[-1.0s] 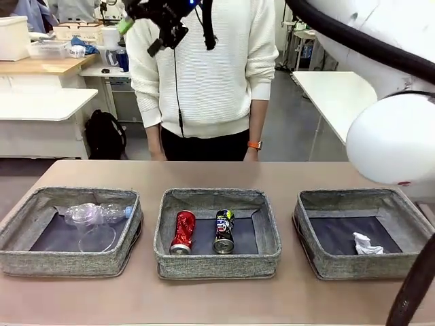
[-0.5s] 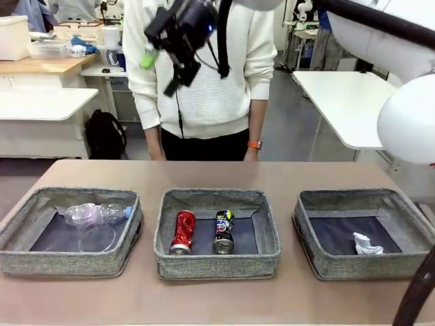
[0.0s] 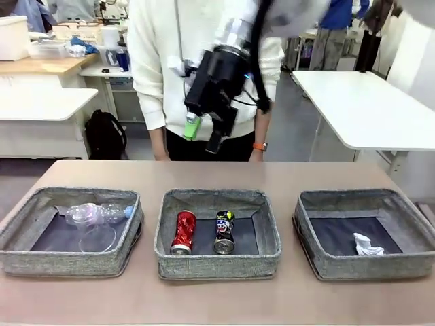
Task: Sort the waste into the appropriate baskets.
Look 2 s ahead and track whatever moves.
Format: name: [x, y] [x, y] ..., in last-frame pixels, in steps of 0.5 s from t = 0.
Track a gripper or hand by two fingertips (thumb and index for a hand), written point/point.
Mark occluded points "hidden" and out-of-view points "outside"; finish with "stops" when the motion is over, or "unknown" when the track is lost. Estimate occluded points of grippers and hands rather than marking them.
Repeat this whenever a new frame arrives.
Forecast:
human hand on the left: [171, 170]/[168, 181] [181, 168]/[177, 179] [186, 167]/[182, 178] [184, 165]/[180, 176] [181, 164]/[177, 175]
human hand on the right: [247, 173]/[251, 183] [255, 173]/[259, 183] [261, 172]/[265, 183] [265, 171]/[268, 182] [267, 168]/[271, 179]
robot's left gripper: outside outside outside [61, 90]/[63, 148] [70, 99]/[72, 152]
robot's right gripper: [210, 150]/[186, 136] [214, 156]/[189, 142] [223, 123]/[201, 98] [345, 136]/[345, 87] [367, 173]/[368, 123]

